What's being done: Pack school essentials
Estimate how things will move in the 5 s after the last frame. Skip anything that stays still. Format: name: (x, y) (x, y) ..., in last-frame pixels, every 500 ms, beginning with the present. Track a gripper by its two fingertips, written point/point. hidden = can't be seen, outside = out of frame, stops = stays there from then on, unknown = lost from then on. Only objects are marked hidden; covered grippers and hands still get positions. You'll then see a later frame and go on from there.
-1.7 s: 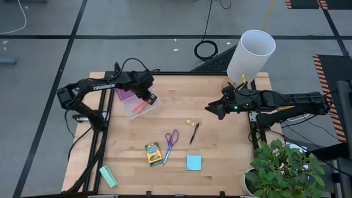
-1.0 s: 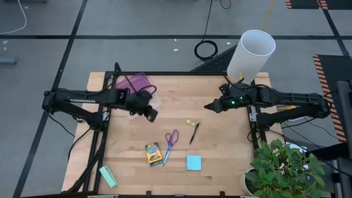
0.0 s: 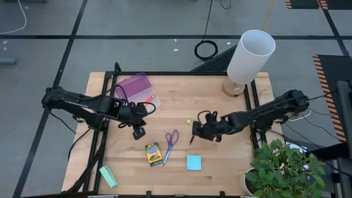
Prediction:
black pen: (195, 133) (195, 133) (195, 133) (195, 133) (195, 133) (196, 134) (196, 134) (196, 135) (194, 135) (192, 129) (190, 120)
robot's left gripper: (146, 124)/(146, 124) (146, 123)/(146, 124) (146, 123)/(146, 124) (146, 122)/(146, 123) (146, 121)/(146, 122) (146, 121)/(147, 122) (146, 121)/(147, 122) (146, 121)/(147, 122) (146, 120)/(147, 120) (148, 120)/(149, 123) (160, 115)/(161, 122)
robot's right gripper: (193, 133)/(199, 136) (190, 136)/(196, 137) (192, 137)/(197, 138) (200, 138)/(203, 139) (195, 135)/(199, 138) (194, 137)/(199, 140) (196, 139)/(197, 140) (195, 140)/(197, 140) (194, 139)/(195, 139) (192, 136)/(193, 136) (193, 129)/(193, 129)

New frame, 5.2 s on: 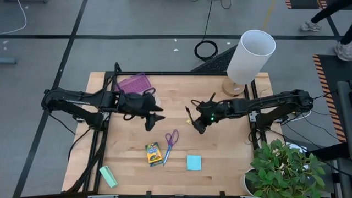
black pen: (190, 115) (189, 110) (188, 106) (188, 102) (188, 100) (188, 99) (181, 97) (167, 94) (149, 91) (146, 91) (143, 94)
robot's left gripper: (163, 110)/(165, 117) (174, 100)/(177, 110) (180, 98)/(183, 106) (181, 92)/(186, 100) (185, 92)/(188, 96) (186, 93)/(187, 94) (186, 93)/(187, 94) (169, 88)/(169, 89) (150, 86)/(151, 87) (145, 87)/(146, 88) (142, 91)/(143, 91)
robot's right gripper: (193, 124)/(193, 123) (192, 115)/(193, 113) (189, 110)/(189, 109) (189, 103)/(189, 102) (189, 102)/(190, 100) (189, 101)/(190, 100) (188, 104)/(191, 98) (192, 108)/(195, 98) (195, 105)/(199, 97) (194, 102)/(199, 98) (195, 98)/(200, 96)

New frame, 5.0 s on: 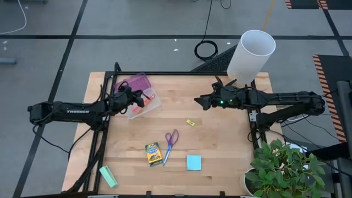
black pen: (143, 94) (143, 95) (142, 93) (143, 97) (145, 106) stops
robot's left gripper: (142, 91)/(143, 91) (142, 92)/(143, 92) (140, 89)/(142, 90) (143, 92)/(144, 93) (144, 95)/(148, 98) (150, 101)/(153, 105) (151, 111)/(154, 115) (151, 115)/(153, 119) (151, 120)/(153, 125) (163, 137)/(164, 139) (165, 141)/(165, 141)
robot's right gripper: (195, 98)/(200, 96) (195, 95)/(201, 93) (196, 95)/(201, 91) (196, 95)/(201, 92) (196, 94)/(201, 92) (195, 94)/(201, 92) (189, 110)/(194, 111) (176, 126)/(183, 126) (173, 135)/(180, 135) (175, 137)/(181, 137) (173, 136)/(179, 135)

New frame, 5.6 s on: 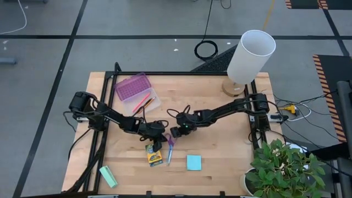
purple-handled scissors: (171, 145) (172, 142) (174, 130) (177, 118) (180, 103) (182, 94) (181, 93) (180, 92) (164, 91) (151, 91) (148, 94)
robot's left gripper: (167, 140)/(167, 141) (167, 140)/(167, 141) (166, 138)/(166, 139) (159, 114)/(160, 117) (164, 96)/(167, 108) (179, 83)/(183, 92) (180, 86)/(181, 89) (178, 86)/(179, 88) (165, 86)/(165, 87) (152, 84)/(153, 86) (146, 86)/(146, 87)
robot's right gripper: (173, 135)/(176, 134) (174, 135)/(174, 135) (174, 130)/(174, 129) (178, 108)/(178, 108) (187, 85)/(188, 85) (188, 85)/(188, 85) (187, 84)/(187, 84) (185, 86)/(188, 85) (186, 98)/(191, 94) (187, 110)/(191, 106) (187, 114)/(192, 110)

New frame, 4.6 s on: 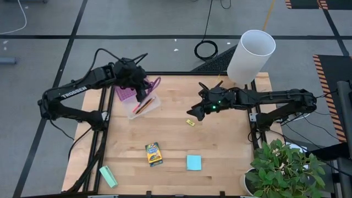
purple-handled scissors: (149, 91) (147, 94) (146, 98) (144, 101) (143, 100) (143, 100) (142, 100) (143, 101) stops
robot's left gripper: (151, 85)/(151, 86) (145, 87)/(146, 88) (148, 92)/(148, 93) (150, 97)/(150, 98) (147, 96)/(147, 97) (145, 92)/(146, 93) (145, 92)/(146, 93) (144, 95)/(145, 96) (145, 97)/(146, 98) (144, 97)/(147, 101) (147, 101)/(148, 102)

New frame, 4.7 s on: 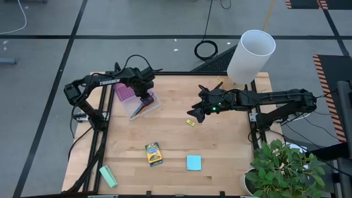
robot's left gripper: (145, 98)/(147, 101) (148, 101)/(149, 101) (149, 107)/(150, 109) (147, 123)/(148, 127) (153, 130)/(156, 135) (153, 143)/(157, 147) (152, 153)/(159, 154) (146, 152)/(155, 151) (147, 153)/(161, 152) (145, 154)/(160, 152) (147, 150)/(161, 148)
robot's right gripper: (187, 112)/(192, 107) (188, 112)/(192, 108) (188, 112)/(193, 107) (190, 114)/(195, 110) (201, 127)/(205, 122) (207, 139)/(209, 133) (211, 147)/(212, 139) (213, 149)/(213, 140) stops

